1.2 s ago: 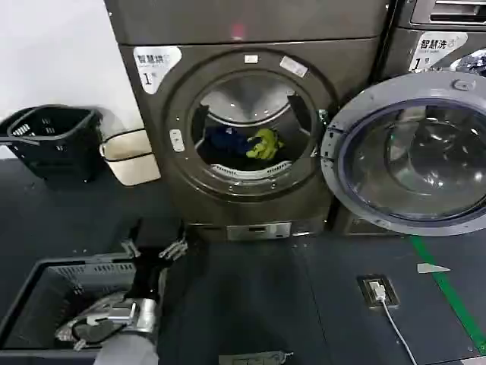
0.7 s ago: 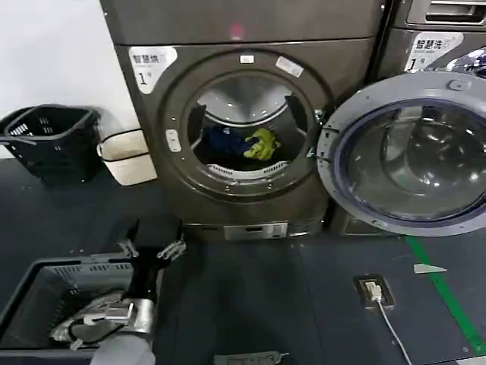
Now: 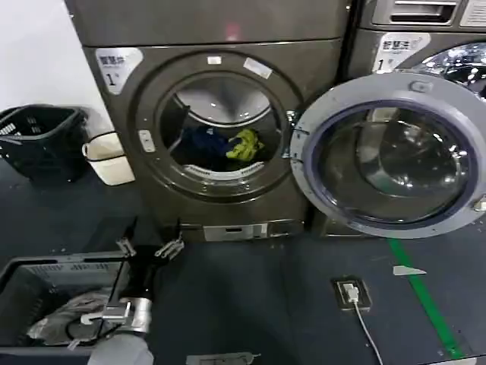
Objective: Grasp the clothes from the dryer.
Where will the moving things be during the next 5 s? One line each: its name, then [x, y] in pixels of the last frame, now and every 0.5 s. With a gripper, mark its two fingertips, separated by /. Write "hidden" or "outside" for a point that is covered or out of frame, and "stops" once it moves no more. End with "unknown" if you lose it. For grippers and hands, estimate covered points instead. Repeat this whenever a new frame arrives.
dark blue garment: [204, 143] [191, 143] [185, 144] [180, 147] [179, 153] [177, 162] [173, 172] [173, 182] [172, 190] [173, 198] [174, 211]
left gripper: [137, 217]/[179, 218] [137, 217]/[179, 218] [137, 217]/[179, 217] [136, 215]/[179, 216] [134, 213]/[178, 213] [134, 212]/[177, 213] [134, 211]/[177, 213] [134, 211]/[177, 212] stops

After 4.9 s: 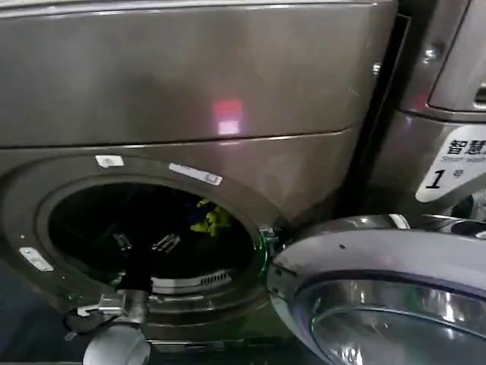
left gripper: [131, 210]/[175, 211] [142, 196]/[180, 197] [152, 190]/[187, 192] [162, 187]/[196, 190] [159, 188]/[192, 191] [154, 195]/[185, 198] [160, 201]/[182, 203] [168, 202]/[178, 203] [171, 196]/[176, 197] [172, 192]/[177, 193] [173, 191]/[178, 192]

